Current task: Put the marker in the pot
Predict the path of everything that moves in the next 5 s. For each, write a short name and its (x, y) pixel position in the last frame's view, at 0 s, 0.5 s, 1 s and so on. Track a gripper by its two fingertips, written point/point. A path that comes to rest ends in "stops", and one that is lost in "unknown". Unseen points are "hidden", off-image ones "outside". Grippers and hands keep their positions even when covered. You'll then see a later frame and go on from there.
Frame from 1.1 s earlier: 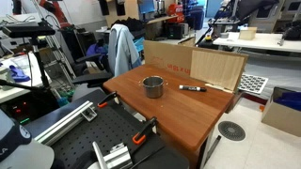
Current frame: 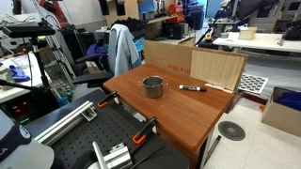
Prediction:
gripper: (122, 15)/(107, 15) (128, 26)/(117, 21) (148, 38)/(142, 28) (168, 50)/(165, 40) (185, 67)/(184, 57) (199, 79)/(199, 69) (204, 88)/(203, 79) (206, 92)/(204, 83) (205, 93)/(202, 85) (205, 92)/(203, 87) (205, 90)/(205, 88)

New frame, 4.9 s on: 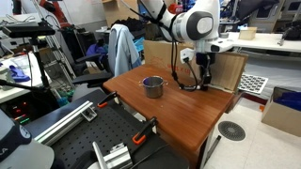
black and white marker: (194, 87) (190, 79) (184, 75) (178, 73) (171, 72) (165, 72) (160, 77) (157, 80) (157, 81) stops
gripper: (205, 90)/(205, 88) (203, 85)/(202, 84) (194, 67)/(193, 65) (189, 64)/(187, 62) (185, 70)/(183, 68) (178, 68)/(176, 66) (170, 71)/(169, 69) (167, 75)/(166, 73) (167, 76)/(163, 72) (168, 75)/(160, 66) (158, 62)/(151, 53)

